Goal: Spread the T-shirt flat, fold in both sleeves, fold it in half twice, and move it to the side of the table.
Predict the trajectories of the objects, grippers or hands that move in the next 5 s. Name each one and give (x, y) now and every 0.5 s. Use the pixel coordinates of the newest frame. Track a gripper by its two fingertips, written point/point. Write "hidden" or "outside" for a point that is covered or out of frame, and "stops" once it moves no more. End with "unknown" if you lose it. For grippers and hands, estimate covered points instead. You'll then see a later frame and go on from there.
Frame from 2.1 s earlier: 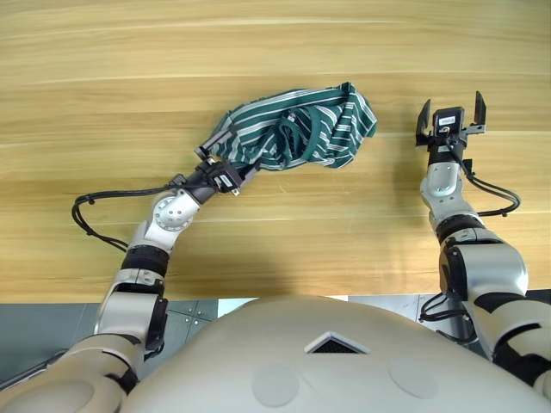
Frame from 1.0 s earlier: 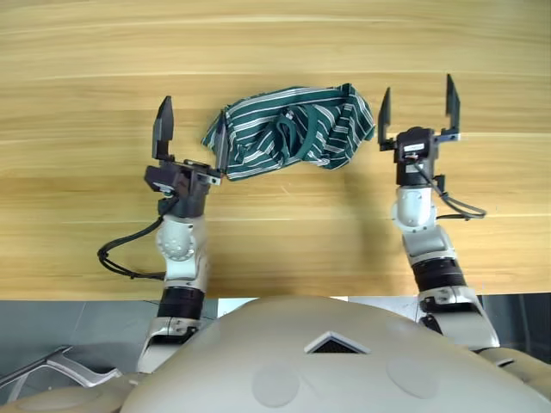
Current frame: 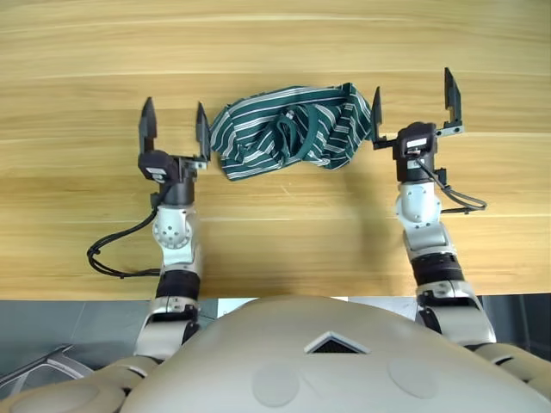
left gripper: (150, 97)/(200, 102) (184, 120)/(223, 139) (214, 142)/(243, 172) (227, 137)/(252, 171) (227, 138)/(248, 172) (215, 133)/(233, 167) (206, 121)/(223, 153) (210, 132)/(218, 145) (213, 126)/(217, 131) (211, 112)/(215, 118) (205, 107)/(208, 112)
right gripper: (378, 86)/(447, 67) (353, 130)/(400, 106) (330, 172)/(354, 148) (322, 176)/(339, 150) (317, 173)/(335, 147) (316, 169)/(333, 144) (315, 166)/(332, 141) (312, 167)/(329, 142) (309, 175)/(324, 149) (312, 164)/(327, 138) (322, 159)/(332, 143)

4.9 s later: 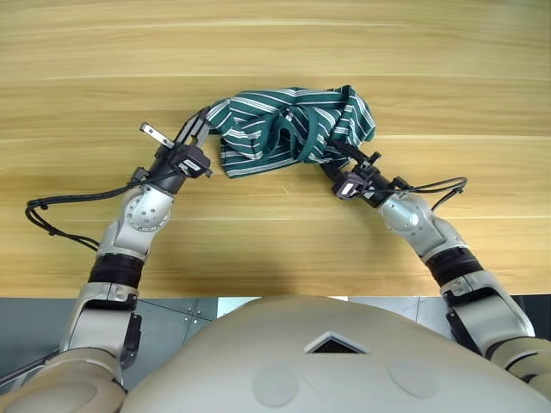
green striped T-shirt: (290, 128) (285, 129) (285, 128) (299, 94) (294, 29) (299, 56) (301, 108) (301, 110) (298, 129) (294, 140) (294, 140)
left gripper: (208, 108)/(211, 113) (193, 104)/(197, 109) (175, 92)/(180, 96) (164, 65)/(170, 69) outside (210, 102)/(213, 108) (196, 154)/(203, 162) (174, 141)/(190, 151) (142, 113)/(162, 119) (133, 119)/(152, 127) (146, 164)/(161, 180)
right gripper: (319, 161)/(331, 141) (333, 157)/(337, 151) (366, 141)/(372, 134) (433, 36)/(446, 28) outside (382, 69)/(388, 66) (377, 159)/(383, 149) (351, 123)/(362, 105) (316, 150)/(321, 133) (294, 130)/(301, 109) (306, 36)/(330, 13)

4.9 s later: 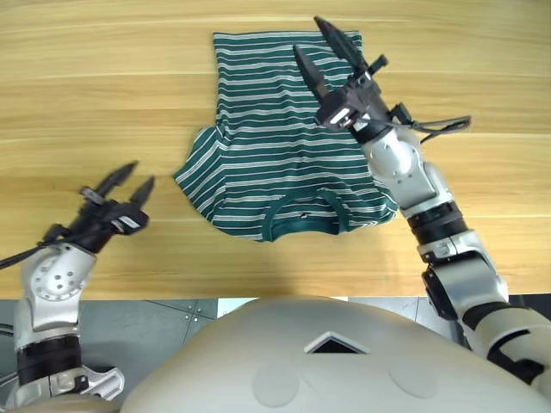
left gripper: (138, 161)/(154, 176) (180, 177)/(189, 193) (182, 161)/(190, 177) (184, 158)/(188, 168) (188, 156)/(191, 161) (205, 141)/(208, 146) (240, 153)/(242, 158) (240, 160)/(246, 171) (230, 163)/(242, 183) (243, 152)/(259, 179) (259, 144)/(277, 174)
right gripper: (294, 45)/(315, 16) (356, 3)/(387, 0) (360, 13)/(387, 0) (361, 18)/(387, 0) (364, 26)/(391, 3) (366, 36)/(390, 15) (362, 36)/(387, 17) (393, 72)/(417, 53) (434, 116)/(457, 99) (417, 172)/(431, 156) (399, 182)/(407, 166)

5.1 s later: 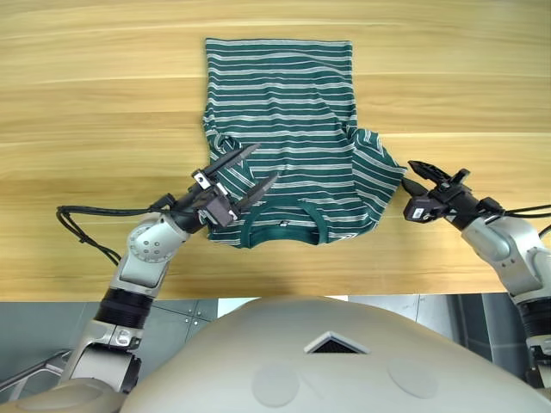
left gripper: (260, 144)/(279, 174) (260, 149)/(278, 177) (259, 151)/(279, 179) (253, 146)/(274, 175) (253, 144)/(273, 172) (240, 143)/(261, 172) (161, 144)/(182, 169) (200, 192)/(210, 218) (221, 217)/(224, 235) (229, 225)/(229, 231) (213, 201)/(216, 209)
right gripper: (400, 177)/(408, 161) (398, 171)/(400, 162) (396, 163)/(397, 158) (373, 161)/(375, 156) (336, 160)/(337, 156) (328, 176)/(333, 159) (338, 126)/(360, 96) (385, 105)/(412, 75) (402, 116)/(427, 87) (400, 147)/(418, 122) (390, 155)/(405, 132)

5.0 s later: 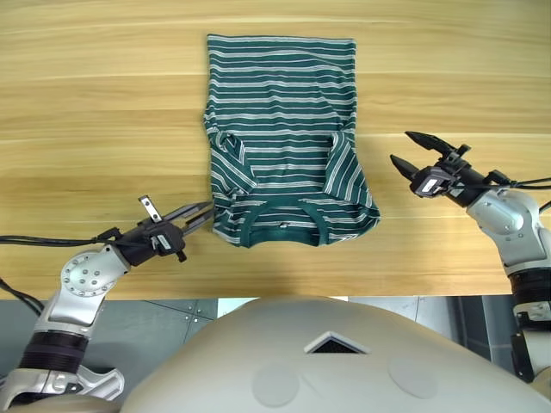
left gripper: (213, 201)/(216, 209) (170, 198)/(182, 215) (192, 202)/(200, 221) (214, 206)/(218, 227) (223, 213)/(226, 226) (231, 219)/(233, 225) (233, 217)/(235, 224) (235, 215)/(237, 222) (235, 215)/(238, 222) (224, 236)/(227, 243) (214, 212)/(217, 219)
right gripper: (390, 155)/(405, 132) (393, 154)/(408, 131) (385, 148)/(400, 125) (378, 142)/(393, 119) (394, 176)/(406, 155) (405, 204)/(413, 183) (393, 206)/(397, 183) (382, 207)/(381, 183) (372, 207)/(372, 197) (374, 202)/(375, 197) (377, 174)/(378, 168)

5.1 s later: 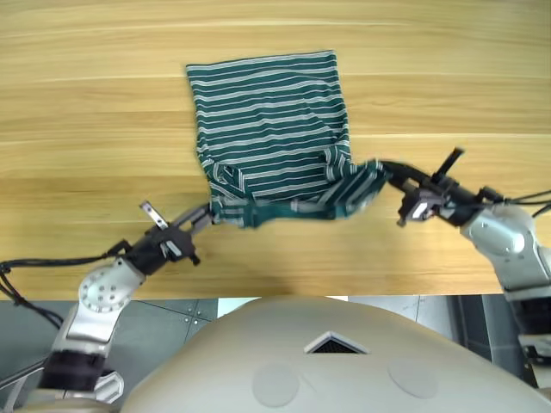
green striped T-shirt: (275, 146) (275, 118) (275, 99) (275, 96) (283, 91) (312, 101) (332, 127) (312, 127) (272, 119) stops
left gripper: (212, 205)/(215, 212) (206, 113)/(210, 119) (197, 60)/(209, 65) (166, 62)/(196, 72) (118, 63)/(161, 70) (108, 38)/(156, 43) (169, 5)/(214, 32) (225, 34)/(258, 72) (200, 90)/(235, 117) (193, 128)/(237, 143) (211, 65)/(253, 95)
right gripper: (377, 168)/(379, 161) (363, 94)/(366, 88) (350, 51)/(359, 39) (299, 81)/(308, 55) (251, 118)/(248, 89) (301, 135)/(301, 111) (335, 143)/(355, 114) (339, 100)/(377, 64) (338, 92)/(370, 62) (334, 72)/(362, 42) (331, 71)/(356, 38)

